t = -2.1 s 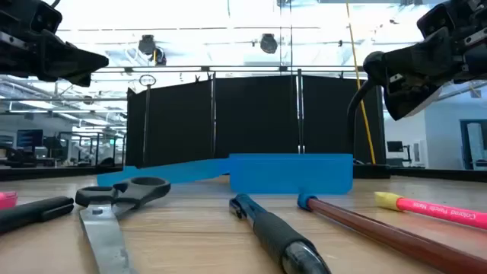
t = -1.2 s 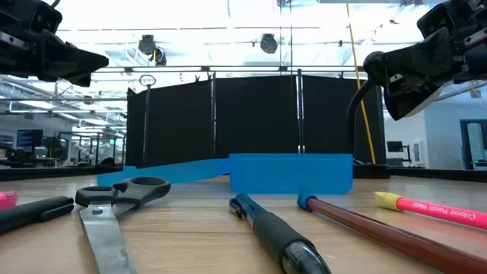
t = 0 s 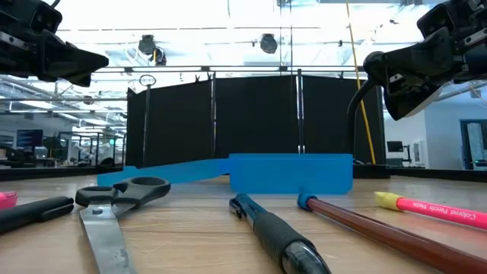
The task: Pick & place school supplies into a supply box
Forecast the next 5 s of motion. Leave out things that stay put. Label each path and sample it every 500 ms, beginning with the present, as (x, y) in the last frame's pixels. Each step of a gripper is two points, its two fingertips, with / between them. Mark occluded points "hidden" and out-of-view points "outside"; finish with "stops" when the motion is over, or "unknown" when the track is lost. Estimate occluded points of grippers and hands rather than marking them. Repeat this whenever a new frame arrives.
left gripper: (108, 60)/(107, 64) (108, 60)/(107, 64) (108, 60)/(107, 64) (109, 57)/(108, 61) (112, 53)/(111, 56) (117, 50)/(117, 55) (118, 53)/(118, 57) (118, 57)/(118, 61) stops
right gripper: (364, 65)/(366, 70) (364, 65)/(366, 70) (364, 65)/(366, 70) (370, 53)/(371, 58) (377, 37)/(378, 41) outside outside outside outside outside outside

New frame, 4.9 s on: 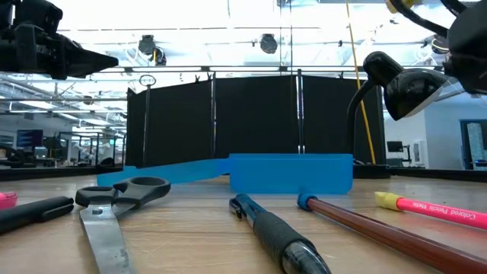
yellow highlighter: hidden hidden (482, 195) (480, 194) (468, 183) (432, 156) (363, 138) (293, 119) (265, 137) hidden hidden
blue supply box: (247, 173) (247, 173) (247, 173) (247, 173) (247, 173) (247, 173) (247, 173) (247, 173) (247, 173) (235, 173) (215, 174)
left gripper: (118, 59)/(118, 63) (118, 59)/(118, 63) (118, 59)/(118, 63) (118, 59)/(118, 63) (118, 59)/(118, 62) (118, 58)/(118, 62) (118, 56)/(118, 60) (117, 54)/(117, 59) (117, 52)/(117, 56) stops
right gripper: outside outside outside outside outside outside outside (266, 111)/(275, 113) (264, 135)/(274, 137) (259, 158)/(269, 160) (251, 169)/(261, 171)

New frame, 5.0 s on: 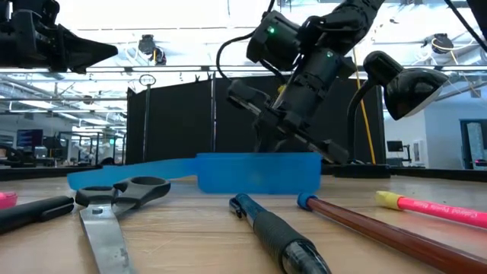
blue supply box: (215, 174) (222, 174) (228, 174) (234, 174) (238, 173) (247, 173) (252, 173) stops
right gripper: (251, 169)/(261, 171) (261, 168)/(271, 170) (271, 167)/(282, 169) (282, 166)/(292, 167) (299, 172)/(310, 173) (306, 180)/(328, 181) (300, 155)/(325, 158) (290, 110)/(305, 113) (280, 64)/(286, 69) (315, 77)/(322, 82) (348, 82)/(355, 87)

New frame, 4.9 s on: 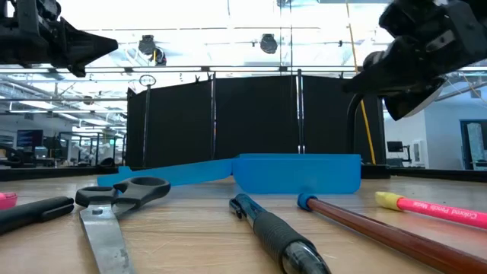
pink highlighter: (7, 200) (7, 200) (7, 200) (7, 200) (7, 200) (7, 200) (7, 200) (7, 200) (10, 200) (15, 200) (21, 200)
left gripper: (117, 43)/(117, 47) (114, 53)/(114, 57) (105, 21)/(104, 26) outside outside outside outside outside outside outside (247, 84)/(256, 81)
right gripper: (343, 87)/(350, 91) (369, 63)/(374, 68) (384, 56)/(387, 60) (409, 53)/(415, 59) (409, 45)/(415, 50) (409, 44)/(415, 49) (409, 43)/(415, 49) (409, 43)/(415, 49) (410, 43)/(415, 48) stops

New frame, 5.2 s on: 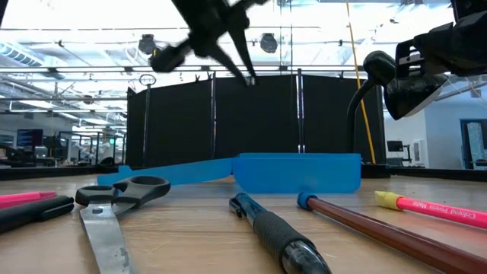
dark pen: (251, 81) (288, 122) (283, 151) (293, 135) hidden hidden hidden hidden hidden hidden hidden
left gripper: (247, 84)/(256, 81) (285, 126)/(291, 121) (282, 155)/(288, 151) (290, 139)/(296, 135) (290, 161)/(297, 158) (290, 160)/(297, 158) (291, 162)/(305, 159) (293, 166)/(319, 161) (280, 87)/(290, 81) outside outside
right gripper: (413, 40)/(418, 45) (414, 36)/(418, 42) (413, 34)/(418, 40) (412, 31)/(417, 37) (412, 30)/(417, 35) (412, 29)/(417, 35) (412, 26)/(417, 32) (412, 22)/(417, 28) (413, 24)/(417, 29) (413, 29)/(418, 34) (413, 30)/(417, 36)

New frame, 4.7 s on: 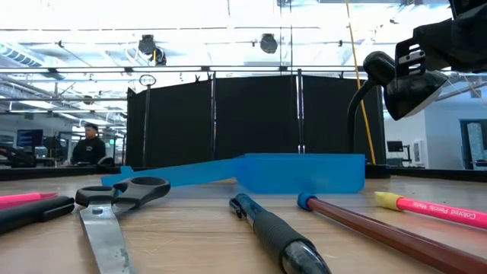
pink highlighter: (23, 200) (23, 200) (23, 200) (23, 200) (23, 200) (23, 200) (23, 200) hidden hidden hidden (276, 57)

